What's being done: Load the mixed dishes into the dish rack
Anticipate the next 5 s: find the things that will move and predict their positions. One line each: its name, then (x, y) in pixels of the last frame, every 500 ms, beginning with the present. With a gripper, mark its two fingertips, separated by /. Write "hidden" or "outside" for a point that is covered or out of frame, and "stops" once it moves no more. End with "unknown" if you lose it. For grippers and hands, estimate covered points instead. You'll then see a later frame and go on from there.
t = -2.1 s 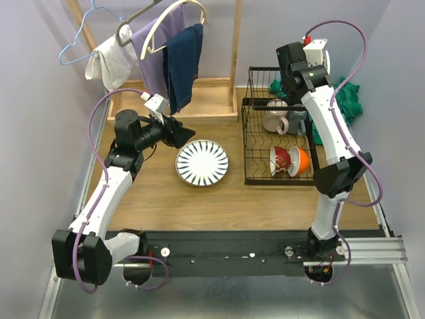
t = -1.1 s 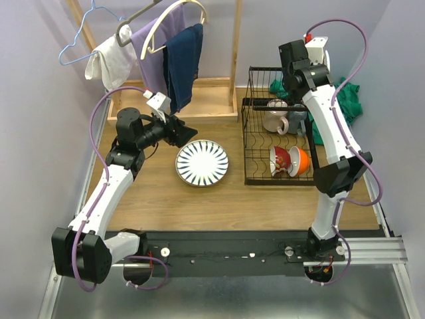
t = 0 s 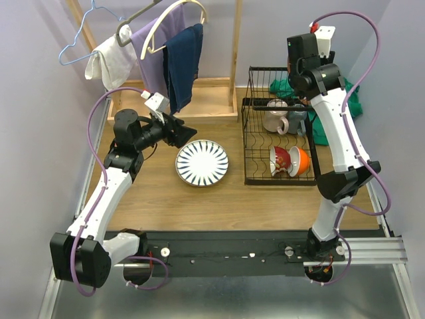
blue-striped white plate: (202, 163) (202, 163) (202, 163) (202, 163) (202, 163) (202, 163) (202, 163) (206, 163) (205, 170) (205, 175) (203, 178)
robot's left gripper: (185, 121)/(196, 130) (185, 121)/(197, 129) (188, 128)/(200, 134) (190, 134)/(202, 140) (167, 140)/(187, 147) (142, 147)/(163, 150) (173, 156)/(181, 158) (183, 158)/(183, 158) (184, 157)/(184, 157) (184, 158)/(184, 158) (186, 155)/(186, 155)
robot's right gripper: (314, 76)/(327, 78) (315, 76)/(326, 77) (322, 72)/(334, 74) (321, 76)/(349, 81) (317, 142)/(345, 144) (310, 136)/(337, 137) (287, 139)/(310, 134) (281, 143)/(303, 137) (264, 144)/(282, 136) (224, 161)/(238, 150) (215, 159)/(226, 147)

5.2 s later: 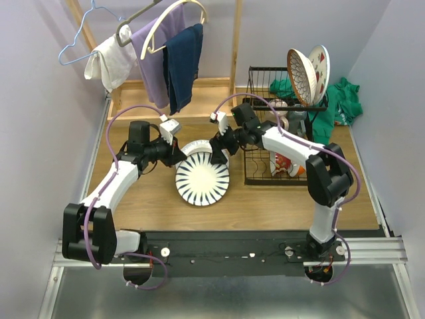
blue-striped white plate: (203, 179) (201, 183) (204, 187) (221, 134) (243, 78) hidden (291, 61) (290, 67) (289, 71) (289, 74) (289, 76)
robot's left gripper: (187, 156)/(187, 156) (187, 155)/(187, 155) (184, 147)/(185, 147) (166, 131)/(172, 135) (168, 130)/(174, 133) (170, 137)/(177, 141) (171, 140)/(178, 144) (171, 141)/(179, 145) (171, 141)/(180, 145) (171, 140)/(182, 145) (177, 131)/(190, 136)
robot's right gripper: (211, 162)/(219, 149) (210, 169)/(211, 166) (213, 169)/(213, 169) (222, 120)/(222, 120) (291, 56)/(291, 56) (305, 52)/(305, 52) (305, 55)/(305, 55) (305, 62)/(305, 62) (299, 72)/(299, 72) (296, 69)/(308, 67) (317, 56)/(339, 55)

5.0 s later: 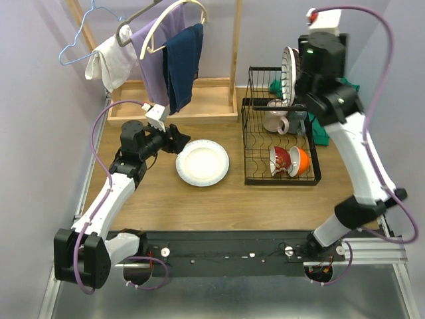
robot's left gripper: (177, 131)/(190, 136) (181, 129)/(194, 135) (181, 129)/(193, 135) (181, 129)/(193, 136) (181, 131)/(194, 137) (181, 131)/(194, 137) (182, 133)/(195, 139) (182, 132)/(195, 138) (183, 134)/(196, 140) (182, 148)/(194, 152) (182, 147)/(193, 150)
robot's right gripper: (318, 55)/(339, 55) (321, 54)/(339, 51) (313, 74)/(327, 71) (313, 74)/(326, 71) (309, 79)/(322, 75) (315, 77)/(316, 77) (323, 78)/(323, 78) (311, 83)/(317, 83) (313, 80)/(324, 80) (302, 82)/(324, 80) (291, 91)/(314, 87)

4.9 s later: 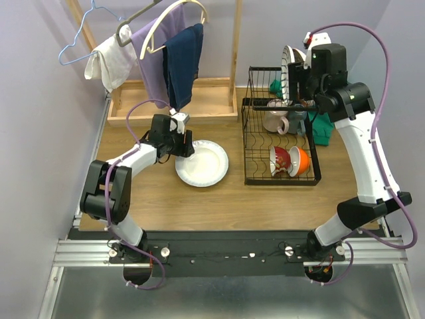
white deep plate: (202, 163) (204, 164) (210, 167) (204, 169) (202, 164) (203, 158) (224, 107) hidden (276, 63) (275, 66) (272, 70)
robot's left gripper: (182, 148)/(193, 151) (178, 150)/(188, 152) (197, 149)/(197, 149) (193, 150)/(193, 150) (194, 144)/(194, 144) (195, 136)/(195, 136) (153, 91)/(173, 102) (153, 103)/(172, 110) (154, 107)/(173, 114) (153, 110)/(173, 118) (154, 112)/(173, 119)
robot's right gripper: (293, 88)/(317, 85) (285, 96)/(307, 92) (277, 107)/(297, 101) (241, 138)/(250, 123) (219, 158)/(219, 137) (214, 144)/(214, 144) (232, 116)/(232, 116) (289, 51)/(289, 51) (283, 60)/(283, 60) (280, 64)/(280, 64) (279, 68)/(279, 68)

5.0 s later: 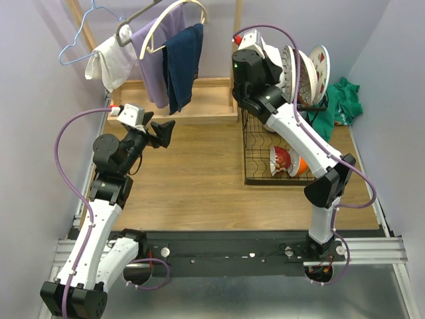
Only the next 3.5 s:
robot's right gripper: (279, 68)/(279, 68) (279, 69)/(279, 69) (282, 67)/(282, 67) (284, 72)/(284, 72) (282, 74)/(282, 74) (274, 74)/(285, 71) (268, 70)/(283, 66) (344, 45)/(372, 56)

